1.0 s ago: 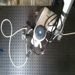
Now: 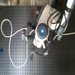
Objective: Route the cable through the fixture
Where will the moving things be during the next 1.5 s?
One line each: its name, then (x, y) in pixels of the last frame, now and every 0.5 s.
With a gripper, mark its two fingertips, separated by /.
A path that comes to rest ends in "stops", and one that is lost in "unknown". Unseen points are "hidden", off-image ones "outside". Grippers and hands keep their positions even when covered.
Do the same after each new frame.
robot's right gripper: (41, 34)/(41, 33) (42, 34)/(42, 33) (41, 32)/(41, 32) (40, 32)/(40, 31)

